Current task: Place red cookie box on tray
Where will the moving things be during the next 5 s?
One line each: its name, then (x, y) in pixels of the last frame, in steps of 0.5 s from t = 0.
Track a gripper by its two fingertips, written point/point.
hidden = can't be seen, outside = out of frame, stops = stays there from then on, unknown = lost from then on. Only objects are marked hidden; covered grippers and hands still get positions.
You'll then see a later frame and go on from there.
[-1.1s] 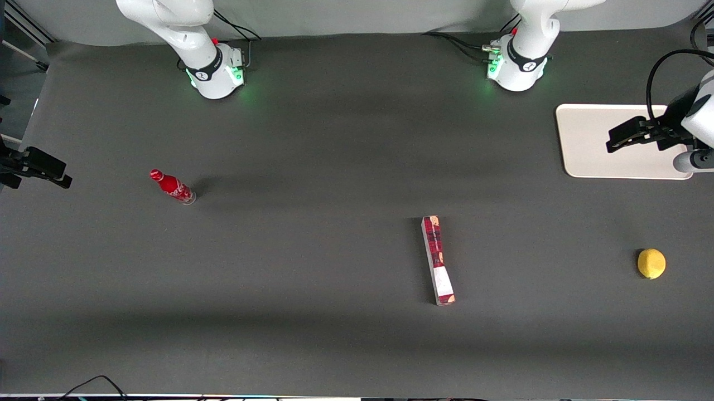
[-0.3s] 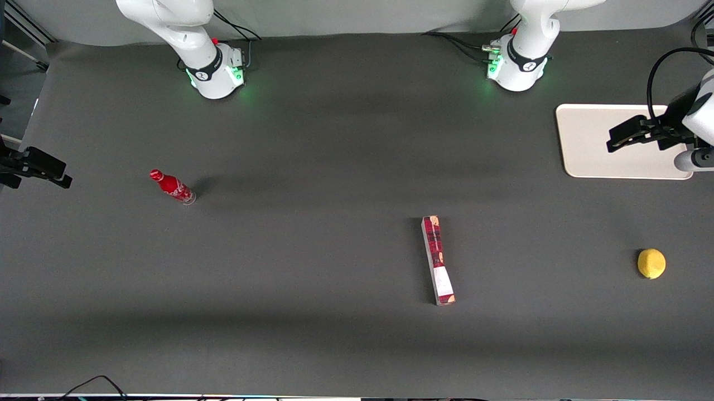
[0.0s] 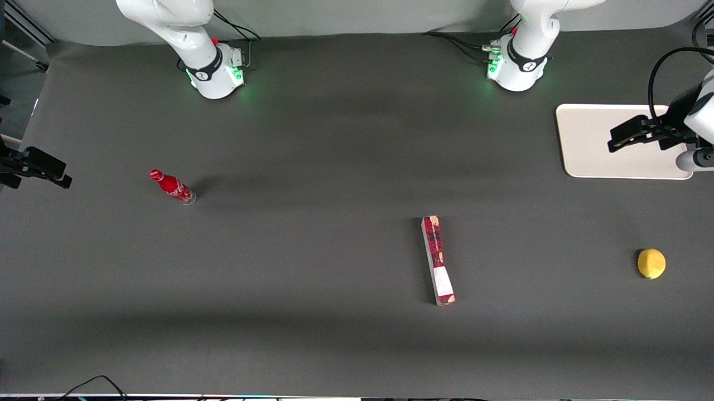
gripper: (610, 149)/(657, 147) (609, 149)/(657, 147) (610, 148)/(657, 146) (611, 143)/(659, 141) (612, 141)/(660, 139) (616, 141)/(664, 139) (617, 144)/(667, 143) (556, 219)/(600, 213) (484, 268)/(518, 255) (442, 276)/(470, 259) (427, 270)/(451, 256)

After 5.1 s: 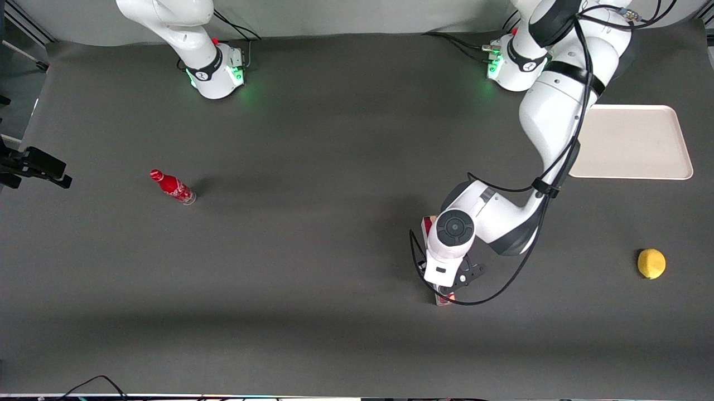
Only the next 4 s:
red cookie box: (437, 261) (450, 258) (553, 201) (656, 144) (697, 119) (704, 112) (696, 117) (686, 126) (678, 134)
gripper: (429, 267)/(449, 256) (439, 267)/(444, 264) (486, 237)/(492, 235) (629, 154)/(636, 152) (710, 126)/outside (705, 114)/(710, 114) (687, 120)/(692, 120) (672, 130)/(676, 130) (681, 141)/(701, 144)

